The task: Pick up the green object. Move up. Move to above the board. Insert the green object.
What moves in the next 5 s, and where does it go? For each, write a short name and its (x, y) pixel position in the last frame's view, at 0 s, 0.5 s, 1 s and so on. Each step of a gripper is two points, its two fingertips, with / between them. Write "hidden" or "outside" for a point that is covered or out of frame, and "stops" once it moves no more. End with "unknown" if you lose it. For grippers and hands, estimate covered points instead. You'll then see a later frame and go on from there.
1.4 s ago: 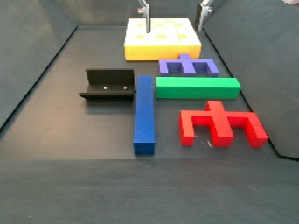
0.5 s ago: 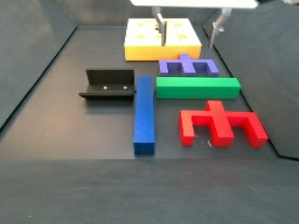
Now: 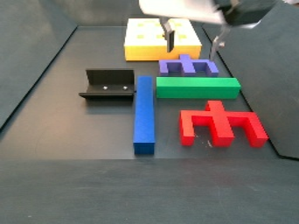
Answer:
green bar: (198, 88) (198, 88) (198, 88) (198, 88) (198, 88) (198, 88) (198, 88) (199, 89) (199, 88) (200, 87) (202, 80)
gripper: (170, 50)/(209, 58) (174, 58)/(203, 72) (177, 58)/(196, 75) (182, 62)/(190, 80) (197, 71)/(204, 90) (195, 73)/(201, 92) (195, 77)/(201, 97) (196, 83)/(199, 92) (197, 84)/(199, 92) (198, 81)/(201, 89) (198, 76)/(201, 84)

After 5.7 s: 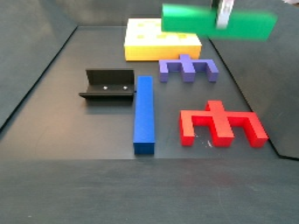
green bar: (217, 22) hidden hidden hidden hidden hidden hidden hidden hidden (174, 10) (175, 25)
gripper: (213, 18)/(218, 24) outside outside outside outside outside outside outside outside (166, 8)/(177, 7) (166, 21)/(177, 20)

